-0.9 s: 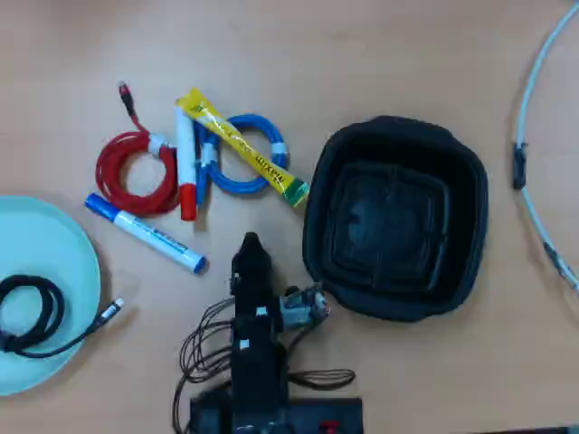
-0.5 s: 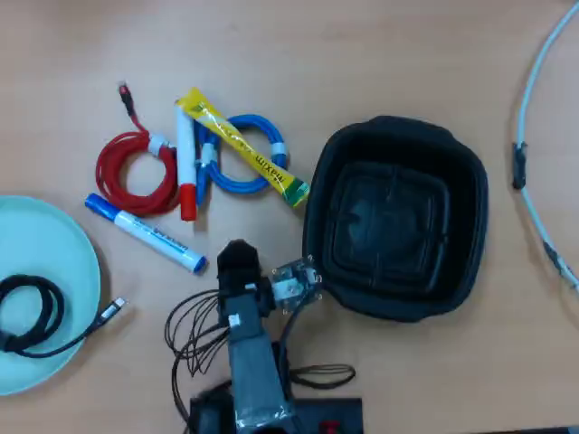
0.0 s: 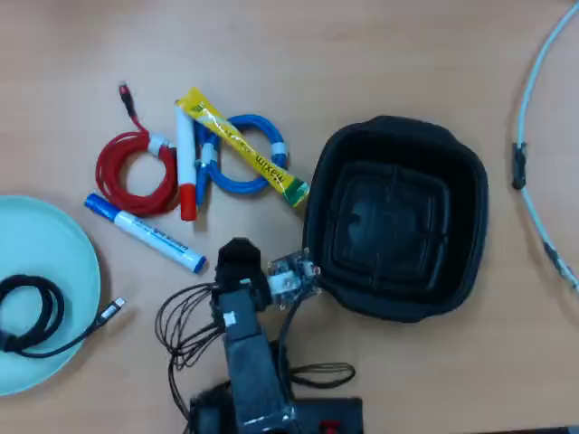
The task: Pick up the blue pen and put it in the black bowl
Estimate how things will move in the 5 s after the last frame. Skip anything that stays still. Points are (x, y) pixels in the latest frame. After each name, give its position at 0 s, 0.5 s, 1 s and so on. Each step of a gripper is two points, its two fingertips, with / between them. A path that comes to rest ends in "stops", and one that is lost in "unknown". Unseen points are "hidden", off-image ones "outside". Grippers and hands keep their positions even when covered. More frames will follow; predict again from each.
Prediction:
blue-capped marker pen: (146, 233) (146, 233) (146, 233) (146, 233) (146, 233) (145, 234) (142, 236) (140, 238) (140, 237) (138, 239) (137, 251)
black robot gripper: (237, 245)/(243, 245) (201, 231)/(210, 227) (163, 244)/(177, 233) (147, 248)/(167, 231) (139, 246)/(159, 227) (136, 244)/(154, 225) (136, 244)/(151, 226) (137, 243)/(149, 228) (136, 243)/(146, 231) (134, 246)/(144, 233) (133, 257)/(143, 244)

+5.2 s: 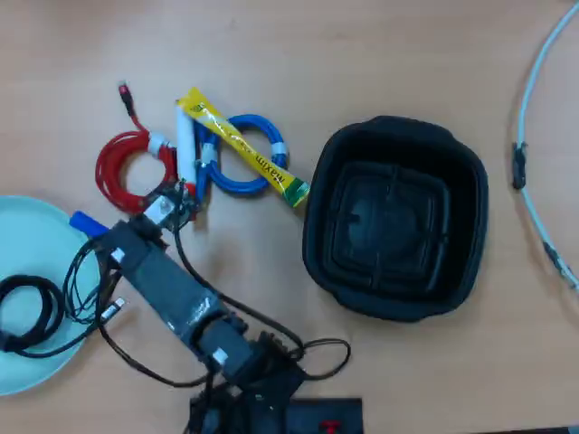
blue-capped marker pen: (137, 256) (154, 240) (191, 226) (242, 212) (306, 211) (357, 234) (375, 232) (393, 229) (410, 226) stops
black robot gripper: (132, 262)/(142, 249) (153, 248)/(161, 233) (191, 234)/(200, 219) (241, 220)/(251, 205) (302, 219)/(314, 205) (351, 240)/(365, 229) (366, 237)/(380, 229) (367, 235)/(386, 231) (368, 232)/(391, 234) (328, 203)/(350, 205) (269, 199)/(284, 199)

